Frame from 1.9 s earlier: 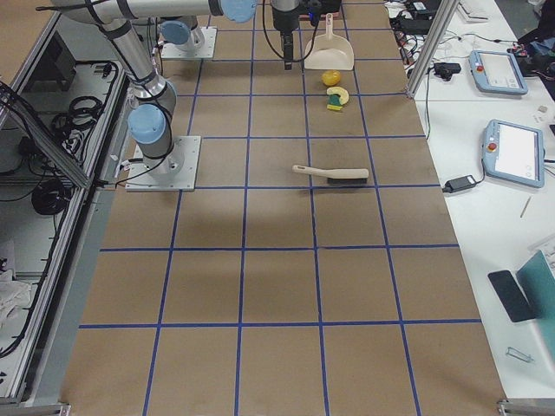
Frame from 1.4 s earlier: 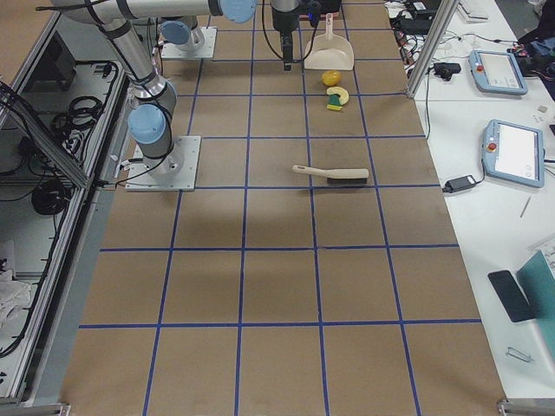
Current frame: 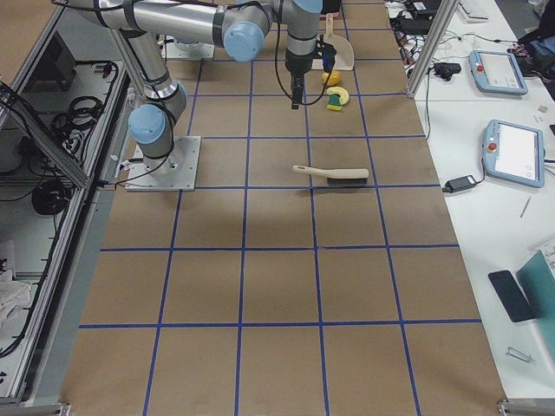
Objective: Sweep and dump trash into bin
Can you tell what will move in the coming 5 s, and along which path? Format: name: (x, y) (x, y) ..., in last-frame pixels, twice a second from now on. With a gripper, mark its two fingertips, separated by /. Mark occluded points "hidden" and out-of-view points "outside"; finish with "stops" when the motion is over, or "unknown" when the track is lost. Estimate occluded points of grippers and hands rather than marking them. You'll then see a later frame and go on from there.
beige hand brush with black bristles: (336, 174) (336, 174) (336, 174) (336, 174) (336, 174) (336, 174) (336, 174) (336, 174) (337, 169) (338, 152) (339, 136)
robot's left gripper: (329, 0)/(312, 3) (337, 15)/(319, 16) (339, 24)/(322, 25) (338, 27)/(321, 27) (337, 27)/(321, 28) (333, 28)/(323, 28) stops
robot's right gripper: (294, 88)/(295, 108) (305, 119)/(307, 140) (307, 139)/(310, 159) (307, 150)/(310, 170) (308, 156)/(311, 176) (307, 162)/(309, 180) (306, 164)/(307, 181) (307, 166)/(306, 179) (308, 169)/(308, 177) (309, 167)/(309, 172) (314, 140)/(314, 146)

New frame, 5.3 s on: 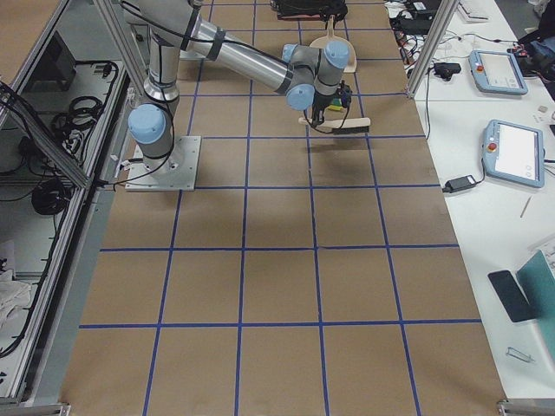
beige hand brush with black bristles: (340, 125) (336, 116) (333, 108) (330, 100) (332, 89) (331, 79) (331, 69) (330, 59) (330, 52) stops
round yellow-orange toy food: hidden hidden hidden (331, 78) (330, 72) (325, 67) (321, 63) (316, 59) stops
pale yellow curved toy food: (339, 94) (339, 93) (339, 93) (339, 93) (341, 83) hidden hidden hidden hidden hidden hidden
green and yellow sponge: (335, 103) hidden hidden hidden (336, 81) hidden hidden hidden hidden hidden hidden
robot's right gripper: (313, 123)/(313, 128) (310, 108)/(310, 113) (306, 98)/(305, 103) (305, 92)/(304, 97) (307, 82)/(306, 86) (307, 71)/(306, 76) (305, 62)/(305, 66) (304, 51)/(304, 55) (305, 44)/(304, 49) (308, 38)/(307, 43) (310, 36)/(309, 41)

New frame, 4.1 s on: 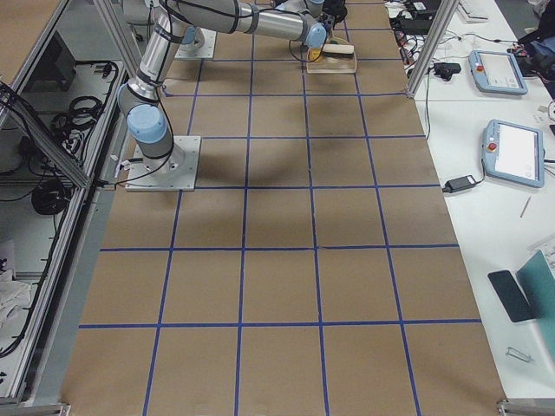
beige hand brush with black bristles: (330, 50) (332, 49) (333, 48) (333, 48) (331, 47) (329, 48) (329, 49) (328, 50) (325, 52) (321, 54) (318, 56)
robot's right gripper: (306, 43)/(305, 48) (308, 37)/(307, 41) (310, 36)/(309, 41) (308, 45)/(307, 50) (304, 42)/(304, 47) (304, 44)/(304, 48) (304, 46)/(303, 50) (303, 48)/(303, 52) (305, 57)/(305, 61) (300, 56)/(300, 60) (293, 49)/(292, 53)

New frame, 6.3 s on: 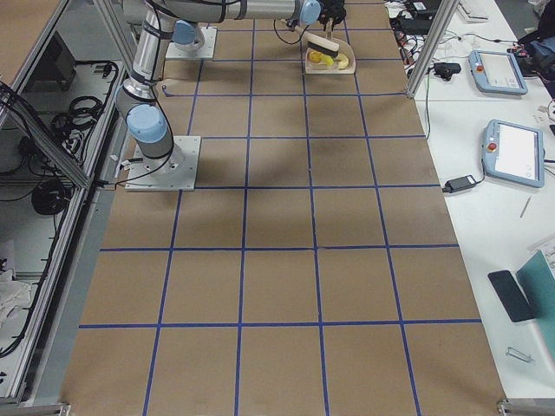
beige hand brush with black bristles: (318, 42) (322, 48) (325, 53) (330, 69) (341, 113) (340, 144) (339, 159) (340, 167) (342, 172) stops
beige dustpan: (330, 54) (331, 53) (332, 52) (333, 48) (335, 34) (335, 16) (329, 4) hidden hidden hidden hidden
round yellow-orange toy food: (316, 57) (317, 56) (318, 54) (318, 53) hidden (319, 11) (313, 3) hidden hidden hidden hidden
pale yellow curved toy food: (342, 61) (343, 59) (344, 57) (344, 56) hidden (345, 15) (339, 5) hidden hidden hidden hidden
green and yellow sponge: (328, 59) (330, 57) (333, 55) (335, 54) hidden (331, 16) (326, 6) hidden hidden hidden hidden
robot's left gripper: (331, 32)/(325, 31) (331, 32)/(325, 31) (332, 31)/(325, 31) (332, 27)/(326, 28) (332, 18)/(325, 18) outside outside outside outside outside outside
robot's right gripper: (295, 26)/(292, 30) (296, 17)/(293, 21) (301, 22)/(298, 26) (307, 49)/(304, 53) (315, 97)/(313, 100) (313, 134)/(312, 138) (311, 154)/(311, 159) (313, 164)/(313, 169) (314, 167)/(315, 173) stops

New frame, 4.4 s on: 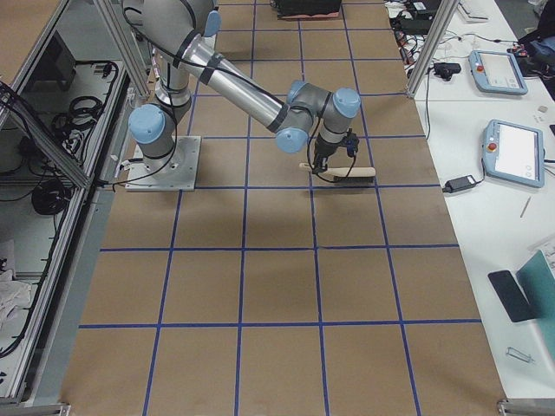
robot's right gripper: (314, 168)/(314, 173) (314, 168)/(314, 173) (314, 168)/(314, 174) (315, 167)/(316, 175) (321, 160)/(322, 179) (323, 144)/(325, 163) (319, 104)/(322, 123) (317, 73)/(321, 90) (309, 63)/(314, 79) (306, 58)/(312, 74) (304, 57)/(310, 73)

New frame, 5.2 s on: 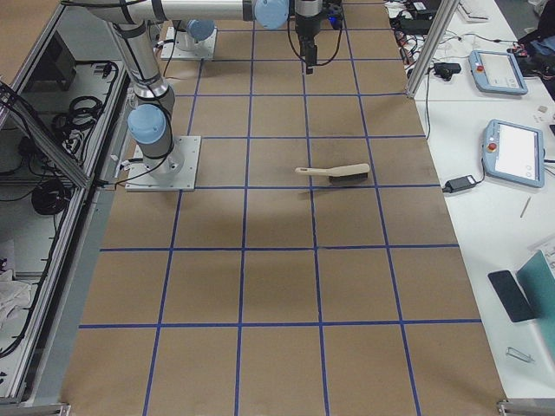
beige dustpan: hidden hidden hidden (338, 17) (333, 31) (328, 46) (327, 50) stops
robot's left gripper: outside outside outside outside/(328, 0) (330, 16)/(324, 16) (328, 25)/(321, 25) (328, 26)/(322, 26) (327, 27)/(321, 27) (328, 27)/(322, 27) (329, 27)/(323, 27) (334, 21)/(323, 22)

